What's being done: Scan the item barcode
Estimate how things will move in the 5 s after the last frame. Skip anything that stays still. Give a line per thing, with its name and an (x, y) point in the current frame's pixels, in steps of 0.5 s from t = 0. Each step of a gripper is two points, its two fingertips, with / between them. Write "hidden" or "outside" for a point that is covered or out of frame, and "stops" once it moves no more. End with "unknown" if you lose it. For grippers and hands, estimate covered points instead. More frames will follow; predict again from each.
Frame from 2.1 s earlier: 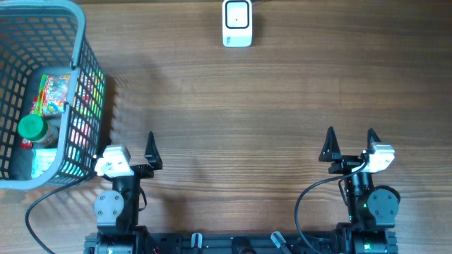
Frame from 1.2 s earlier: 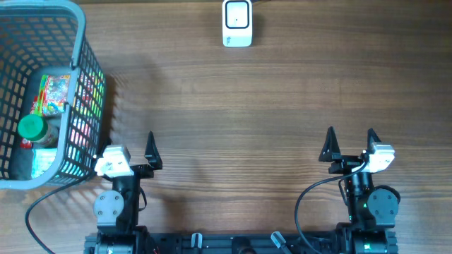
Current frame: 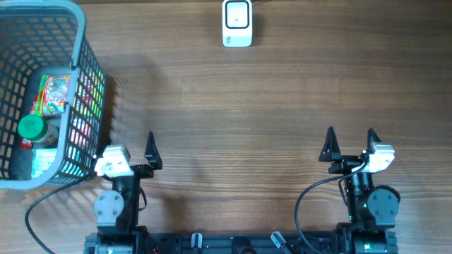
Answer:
robot's left gripper: (109, 136)/(147, 133) (114, 135)/(152, 134) (126, 136)/(160, 136) (117, 136)/(155, 136) (133, 111)/(169, 112) (101, 68)/(145, 61) outside/(3, 73) (10, 135)/(25, 98) (21, 134)/(36, 101) (27, 140)/(41, 108) (35, 141)/(45, 120)

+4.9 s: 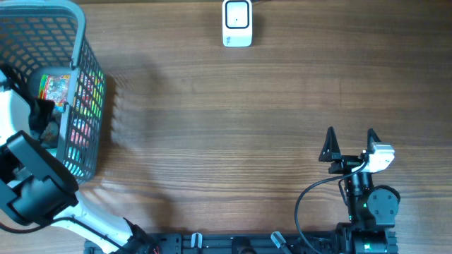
jar with green lid: (42, 131) hidden hidden (189, 91) (232, 113) stops
robot's left gripper: (33, 140)/(43, 116) (19, 130)/(28, 108) (22, 86)/(33, 61) (192, 96)/(215, 90) (221, 113)/(243, 115) (218, 100)/(245, 115) (121, 30)/(173, 34) (13, 124)/(25, 83) (55, 127)/(68, 106) (68, 143)/(83, 123) (71, 155)/(90, 126)

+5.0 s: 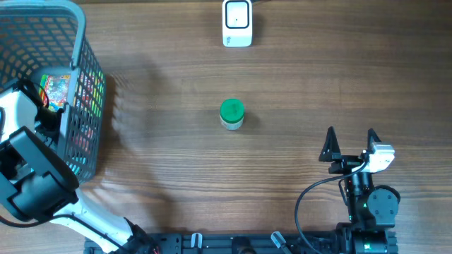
small red and white pack: (80, 135) (71, 133) (27, 93) hidden (285, 125) stops
Haribo candy bag: (69, 95) (69, 95) (69, 95) (69, 95) (69, 95) (69, 95) (69, 95) (69, 95) (71, 92) (72, 85) (74, 77)
robot's left gripper: (71, 155)/(90, 126) (68, 144)/(80, 126) (40, 61)/(59, 37) (278, 87)/(305, 90) (268, 116)/(300, 122) (130, 15)/(181, 3) (4, 94)/(20, 53) (58, 122)/(67, 90) (67, 106)/(74, 83) (67, 93)/(67, 93) (4, 61)/(4, 61)

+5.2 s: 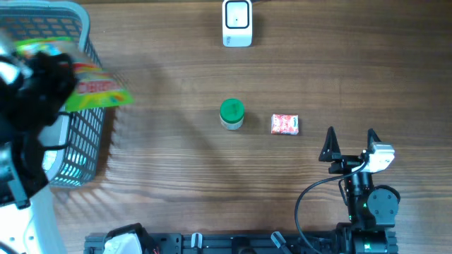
jar with green lid: (232, 114) (232, 114) (242, 116) (250, 119) (255, 121) stops
Haribo candy bag: (74, 74) (164, 99) (212, 113) (214, 116) (208, 117) stops
light teal packet: (58, 163) (58, 163) (58, 163) (58, 163) (58, 163) (58, 163) hidden hidden hidden (54, 95) (188, 59)
robot's left gripper: (68, 57)/(68, 57) (172, 75)/(172, 75) (224, 100)/(224, 100) (222, 108)/(225, 107) (134, 57)/(175, 49) (7, 105)/(26, 64) (54, 148)/(68, 117) (47, 161)/(62, 135) (58, 165)/(58, 165) outside (223, 39)/(223, 39)

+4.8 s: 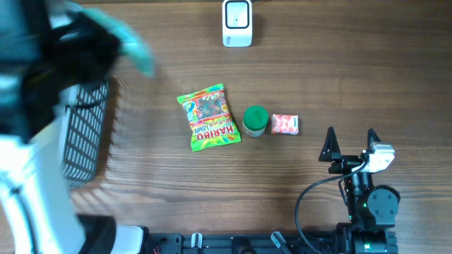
light teal packet: (120, 40) (291, 87) (316, 107) (322, 107) stops
red Nescafe stick sachet: hidden (35, 121) (35, 121) (35, 121) (35, 121) (35, 121) (35, 121) (35, 121) (35, 121) (35, 121) (62, 109)
robot's left gripper: (120, 42)/(120, 42) (291, 72)/(291, 72) (319, 97)/(320, 97) (284, 84)/(319, 82) (104, 20)/outside (4, 47)/(38, 4) (0, 60)/(32, 19) outside/(2, 58) (26, 125)/(58, 107) (27, 111)/(59, 96) (54, 109)/(54, 109)

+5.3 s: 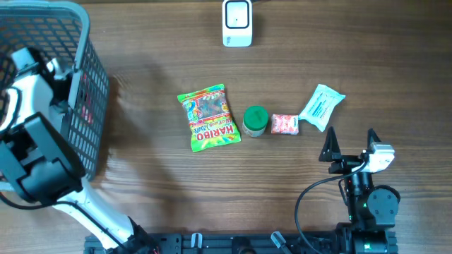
red Nescafe stick sachet: (85, 99) (90, 98) (94, 97) (87, 105) (57, 92) (83, 69) (182, 101) (202, 119) (212, 98) (243, 59) (277, 72)
robot's left gripper: (84, 93)/(84, 93) (25, 60)/(55, 40) (68, 112)/(96, 93) (79, 113)/(84, 111) (39, 99)/(39, 99) (95, 70)/(95, 70) (199, 108)/(199, 108) (205, 117)/(205, 117) (212, 94)/(212, 94) (257, 69)/(257, 69) (275, 85)/(275, 86)

